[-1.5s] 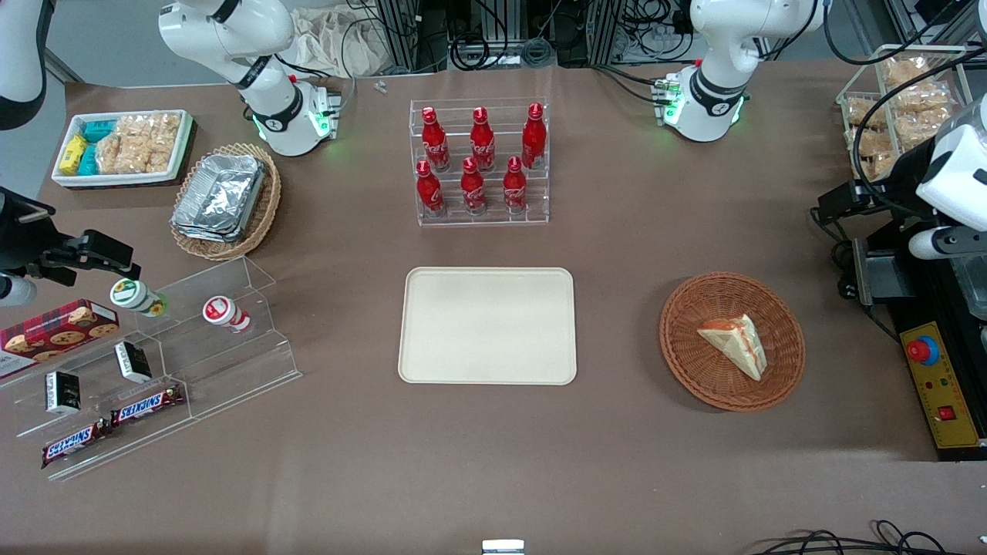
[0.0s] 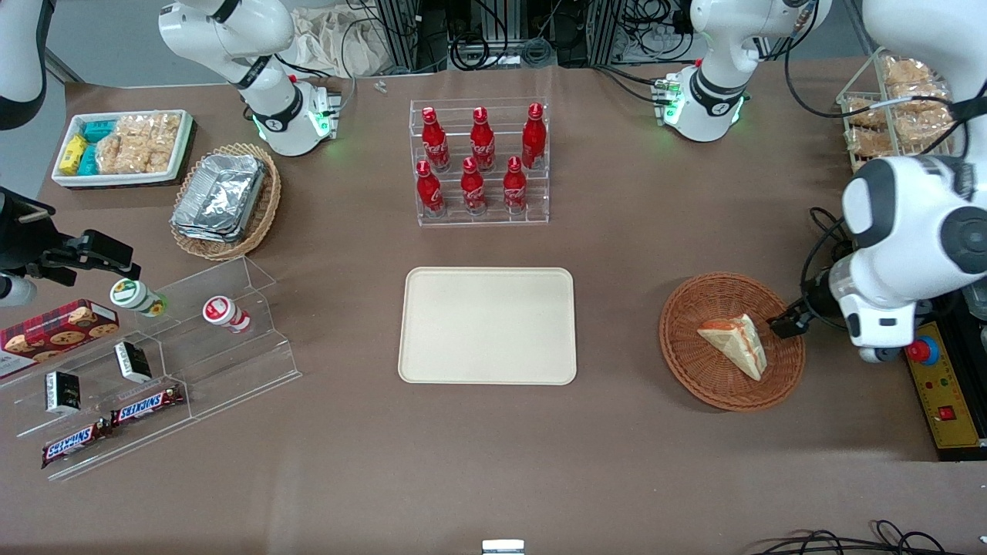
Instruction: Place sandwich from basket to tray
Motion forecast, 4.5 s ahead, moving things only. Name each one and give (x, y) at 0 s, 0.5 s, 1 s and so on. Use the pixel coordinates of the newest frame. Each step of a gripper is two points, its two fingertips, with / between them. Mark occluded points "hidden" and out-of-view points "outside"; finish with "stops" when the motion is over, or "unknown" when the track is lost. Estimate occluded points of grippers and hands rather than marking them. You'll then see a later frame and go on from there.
triangular sandwich: (737, 342) (737, 342) (737, 344) (699, 335) (632, 316) (578, 309) (557, 315) stops
right gripper: (770, 324)/(779, 336) (736, 339)/(748, 351) (722, 341)/(735, 355) (683, 324)/(701, 339) (615, 300)/(641, 316) (562, 300)/(590, 309) (554, 311)/(577, 313) (580, 294)/(596, 302) (606, 277)/(615, 291) (742, 209)/(747, 229)

